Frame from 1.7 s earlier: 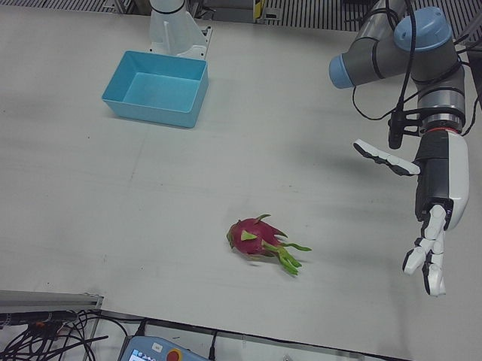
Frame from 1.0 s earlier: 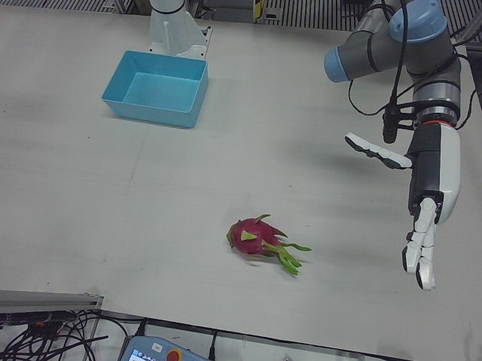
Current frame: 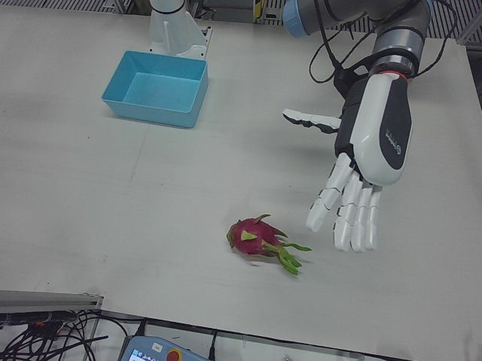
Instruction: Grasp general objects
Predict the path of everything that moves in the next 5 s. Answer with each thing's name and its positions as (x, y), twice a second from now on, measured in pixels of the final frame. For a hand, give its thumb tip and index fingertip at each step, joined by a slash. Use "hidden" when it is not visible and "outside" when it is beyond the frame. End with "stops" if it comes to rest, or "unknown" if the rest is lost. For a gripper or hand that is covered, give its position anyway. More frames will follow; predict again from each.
five-fingered robot hand: (285, 114)/(311, 228) (265, 133)/(274, 238) (250, 150)/(246, 246) (248, 163)/(243, 252) (246, 175)/(241, 257) (248, 189)/(241, 265) (252, 204)/(244, 274) (256, 216)/(247, 277) (259, 221)/(248, 274) (261, 225)/(249, 272) (262, 229)/(251, 271)

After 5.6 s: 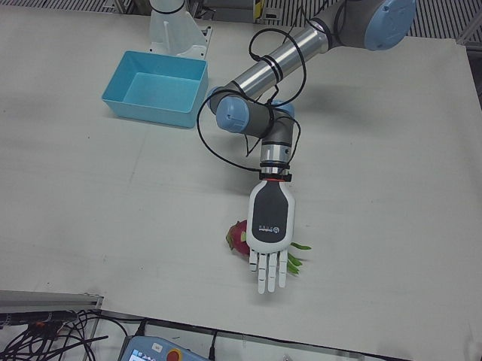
pink dragon fruit with green leaves: (261, 243) (258, 245) (256, 247) (245, 244) (226, 231) (196, 204) (140, 166) (104, 131) (97, 101) (98, 83) (110, 79)
five-fingered robot hand: (264, 235)/(253, 270) (264, 237)/(255, 268) (265, 240)/(256, 266) (257, 238)/(248, 262) (240, 225)/(229, 250) (213, 198)/(199, 222) (158, 162)/(138, 184) (118, 130)/(96, 147) (103, 103)/(82, 114) (99, 86)/(78, 93) (109, 82)/(89, 90)

